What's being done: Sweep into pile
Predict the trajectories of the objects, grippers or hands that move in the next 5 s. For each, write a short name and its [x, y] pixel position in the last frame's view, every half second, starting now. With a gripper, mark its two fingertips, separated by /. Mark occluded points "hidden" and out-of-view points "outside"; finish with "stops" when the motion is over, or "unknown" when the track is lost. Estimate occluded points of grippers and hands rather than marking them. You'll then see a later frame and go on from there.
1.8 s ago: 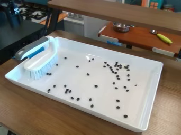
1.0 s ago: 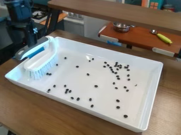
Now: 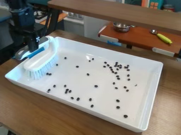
white scrub brush with grey handle: [39, 58] [38, 57] [38, 56] [41, 58] [62, 64] [87, 71] [113, 79] [130, 87] [104, 52] [67, 50] [45, 53]
black beans: [99, 79] [99, 79] [99, 79] [99, 79] [102, 80] [105, 81] [111, 82] [119, 84] [121, 85] stops
black robot gripper: [34, 52]/[23, 47] [34, 57]/[25, 53] [34, 58]/[25, 53] [37, 60]/[29, 56] [60, 67]/[50, 63] [86, 74]/[75, 71] [116, 83]/[102, 80] [134, 89]/[119, 85] [103, 51]/[89, 47] [65, 51]/[54, 47] [40, 56]/[31, 51]

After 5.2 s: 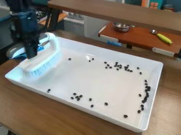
white scrub brush with grey handle: [37, 55] [36, 60] [45, 67] [56, 75] [77, 89] [97, 95] [116, 102] [89, 60] [55, 41] [40, 43] [41, 48]
white rectangular tray: [89, 80] [89, 80] [89, 80] [88, 82] [84, 86] stops
black beans: [121, 85] [121, 85] [121, 85] [121, 86] [118, 93] [119, 95] [121, 96] stops
black robot gripper: [32, 58]/[23, 54] [31, 63]/[22, 58] [40, 72]/[31, 67] [53, 82]/[43, 77] [76, 95]/[63, 90] [99, 101]/[84, 96] [122, 107]/[105, 102] [90, 59]/[75, 55] [56, 42]/[44, 38] [40, 43]/[31, 39] [41, 49]/[32, 45]

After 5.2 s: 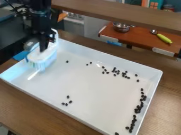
white scrub brush with grey handle: [42, 50] [54, 55] [76, 60] [97, 64] [119, 70] [135, 75] [128, 73] [104, 73] [80, 72] [64, 73] [82, 81]
white rectangular tray: [84, 86] [84, 86] [85, 85] [86, 84] [88, 82] stops
black beans: [122, 96] [122, 96] [125, 94] [127, 93] [134, 92] [140, 93] stops
black robot gripper: [43, 51]/[34, 47] [56, 58]/[46, 54] [80, 62]/[69, 58] [104, 67]/[92, 63] [127, 71]/[113, 68] [143, 75]/[128, 71] [132, 74]/[117, 70] [106, 75]/[93, 70] [80, 76]/[68, 71] [63, 78]/[52, 74] [82, 89]/[69, 84]

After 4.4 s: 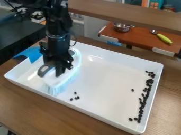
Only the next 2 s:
white scrub brush with grey handle: [61, 72] [78, 80] [91, 82] [98, 74] [104, 67]
black beans: [140, 93] [141, 94] [141, 95] [141, 96] [141, 98]
black robot gripper: [59, 76]/[48, 72] [78, 87]/[66, 82] [92, 88]/[79, 83] [99, 76]/[84, 71] [106, 64]/[89, 59]

